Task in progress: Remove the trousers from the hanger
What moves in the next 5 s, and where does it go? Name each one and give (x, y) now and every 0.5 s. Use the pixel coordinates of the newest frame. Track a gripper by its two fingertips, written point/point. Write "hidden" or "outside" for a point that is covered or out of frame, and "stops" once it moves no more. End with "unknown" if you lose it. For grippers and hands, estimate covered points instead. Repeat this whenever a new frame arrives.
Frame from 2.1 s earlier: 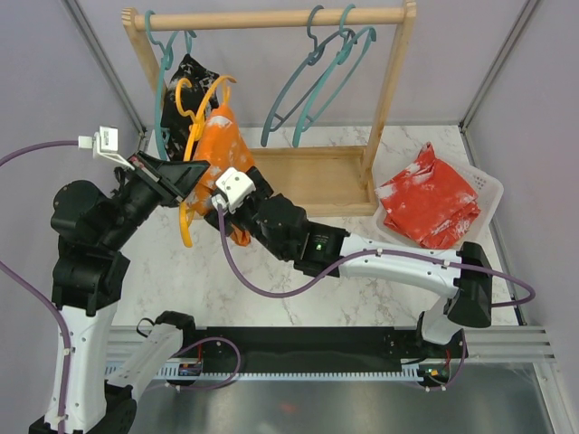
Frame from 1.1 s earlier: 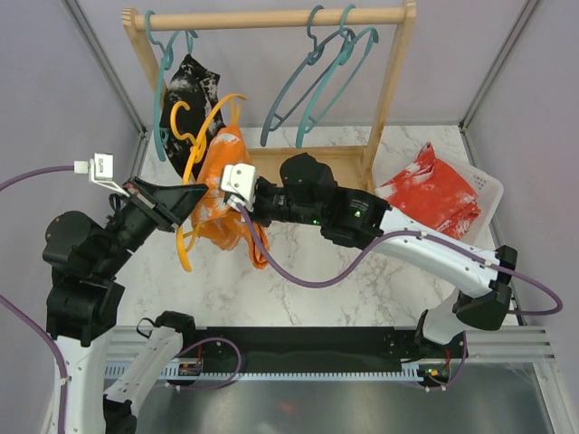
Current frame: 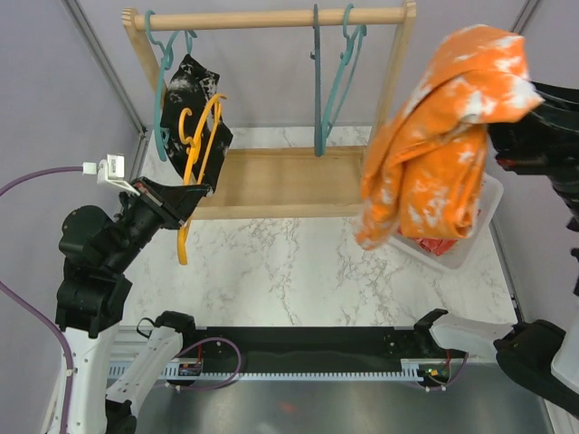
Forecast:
orange and white trousers: (443, 136) (472, 172) (495, 219) (452, 220) (438, 207) (432, 204) stops
yellow hanger: (198, 170) (196, 168) (194, 166) (194, 166) (194, 166) (195, 166) (197, 165) (198, 159) (208, 143) (230, 120) (268, 89)
dark blue-grey hanger: (317, 80) (321, 78) (323, 76) (326, 76) (317, 78) (316, 79) (319, 80) (309, 80) (305, 78) stops
robot's left gripper: (204, 184)/(204, 184) (200, 185)/(201, 185) (200, 184)/(201, 183) (200, 184)/(201, 184) (199, 185)/(200, 185) (201, 184)/(202, 184) (203, 184)/(204, 183) (204, 177)/(205, 177) (209, 165)/(209, 165) (235, 130)/(235, 130) (277, 94)/(278, 94)
robot's right gripper: (479, 66)/(479, 66) (550, 122)/(550, 122) (545, 181)/(545, 181) (463, 178)/(463, 178) (476, 169)/(476, 169) (451, 170)/(455, 171) (438, 171)/(457, 176) (448, 151)/(481, 158) (419, 174)/(450, 169) (397, 211)/(423, 201) (398, 211)/(425, 198)

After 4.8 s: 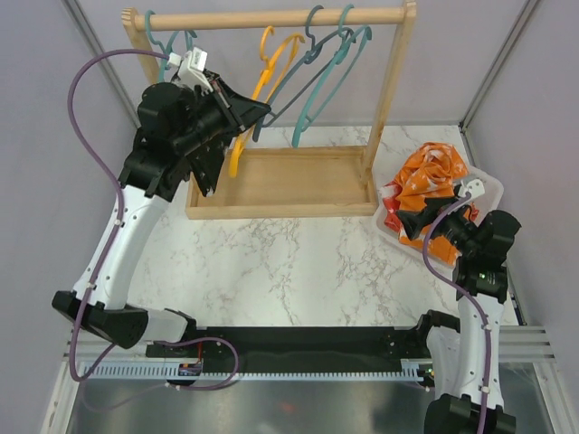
black and white trousers: (196, 125) (196, 125) (196, 125) (196, 125) (196, 125) (196, 125) (197, 125) (202, 131) (210, 132) (213, 133) (216, 166)
yellow hanger: (263, 96) (277, 75) (281, 76) (279, 77) (280, 77) (276, 77) (277, 77) (279, 78) stops
teal hanger: (169, 83) (169, 83) (169, 83) (169, 83) (169, 83) (169, 83) (169, 83) (176, 80) (186, 76) (189, 79) (190, 119)
dark blue-grey hanger: (301, 75) (308, 77) (307, 78) (308, 78) (309, 79) (307, 79) (307, 79) (311, 79) stops
teal hanger: (332, 76) (334, 76) (335, 76) (334, 77) (340, 79) stops
robot's left gripper: (267, 107)/(268, 107) (284, 77)/(285, 76) (285, 82)/(289, 80) (250, 91)/(273, 86) (172, 91)/(206, 85) (140, 95)/(175, 85) (158, 97)/(175, 90) (179, 82)/(180, 81) (191, 77)/(192, 76) (191, 74)/(192, 74) (191, 126)/(192, 126)
robot's right gripper: (398, 211)/(424, 199) (397, 212)/(425, 199) (397, 213)/(424, 200) (397, 213)/(424, 200) (397, 214)/(424, 200) (397, 213)/(424, 199) (397, 213)/(424, 199) (397, 213)/(424, 199) (396, 214)/(423, 200) (395, 215)/(421, 201) (379, 233)/(397, 212)

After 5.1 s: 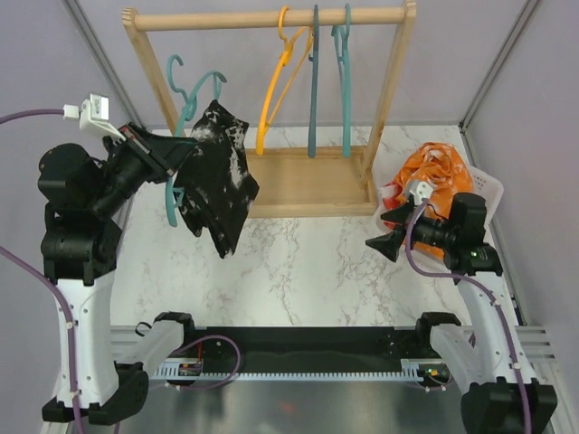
black and white trousers: (217, 178) (221, 209) (215, 214) (215, 212) (215, 211) (216, 212) (218, 209) (218, 213) (231, 200) (325, 185) (401, 242)
yellow hanger: (283, 79) (282, 79) (280, 79) (281, 79) (281, 79) (280, 79) (281, 79) (283, 79) (283, 79) (306, 77) (299, 79)
teal hanger: (191, 134) (196, 170) (190, 181) (188, 183) (188, 185) (189, 187) (190, 186) (189, 188) (186, 188) (175, 188) (171, 184)
dark blue-grey hanger: (313, 80) (313, 80) (311, 80) (311, 80) (311, 80) (310, 80) (310, 80) (312, 80) (313, 80) (324, 79) (325, 76)
robot's left gripper: (192, 139)/(193, 138) (200, 172)/(200, 172) (195, 181)/(196, 180) (193, 186)/(193, 186) (193, 187)/(194, 187) (195, 189)/(196, 188) (199, 190)/(200, 189) (196, 192)/(197, 191) (192, 193)/(192, 193) (186, 194)/(186, 193) (182, 191)/(183, 191)
robot's right gripper: (366, 242)/(379, 217) (304, 268)/(301, 229) (213, 259)/(227, 219) (193, 237)/(217, 205) (197, 233)/(216, 204) (200, 234)/(216, 203) (204, 228)/(217, 201) (205, 216)/(205, 216) (235, 189)/(235, 189) (335, 150)/(335, 150) (407, 188)/(407, 188)

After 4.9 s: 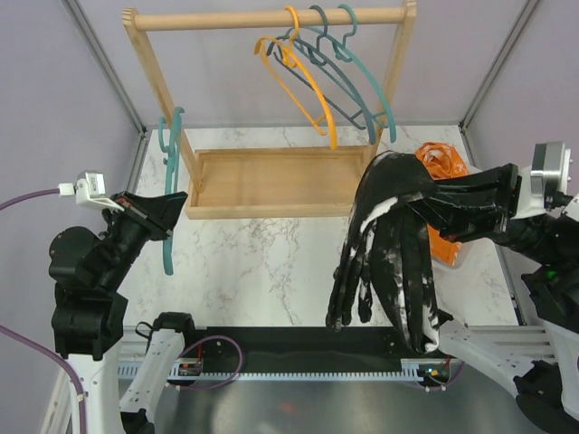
black and white trousers: (389, 247) (436, 228) (448, 234) (444, 217) (438, 203) (438, 198) (441, 198) stops
yellow hanger: (300, 79) (295, 80) (284, 78) stops
teal hanger: (171, 184) (170, 184) (169, 182) (169, 182) (169, 182) (176, 179) (188, 166) (204, 132) (232, 90) (250, 75) (261, 79)
dark blue-grey hanger: (326, 75) (322, 80) (309, 78) (305, 76) (304, 76) (305, 76) (306, 77) (307, 77) (308, 77) stops
teal hanger: (352, 74) (345, 79) (334, 76) stops
robot's left gripper: (183, 191)/(184, 191) (182, 191)/(183, 191) (181, 190)/(182, 190) (181, 190)/(182, 190) (181, 191)/(182, 190) (188, 186)/(189, 185) (196, 173)/(197, 173) (209, 138)/(210, 138) (237, 88)/(238, 88) (259, 83)/(259, 83) (248, 92)/(262, 84)
robot's right gripper: (396, 181)/(396, 181) (474, 193)/(474, 193) (492, 206)/(492, 206) (454, 172)/(454, 172) (444, 155)/(460, 160) (432, 142)/(465, 148) (413, 166)/(446, 160) (398, 205)/(427, 197) (399, 204)/(429, 196) stops

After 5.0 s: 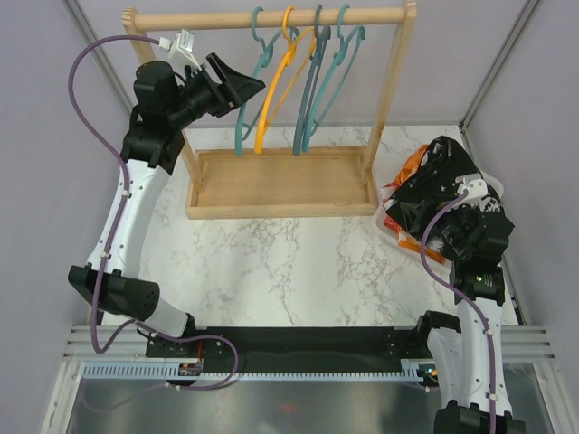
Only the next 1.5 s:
robot's left gripper: (248, 92)/(262, 84) (192, 129)/(220, 128) (167, 196)/(200, 193) (165, 217)/(198, 212)
robot's right gripper: (403, 203)/(433, 196) (410, 200)/(442, 195) (426, 195)/(459, 199) (459, 195)/(494, 209)

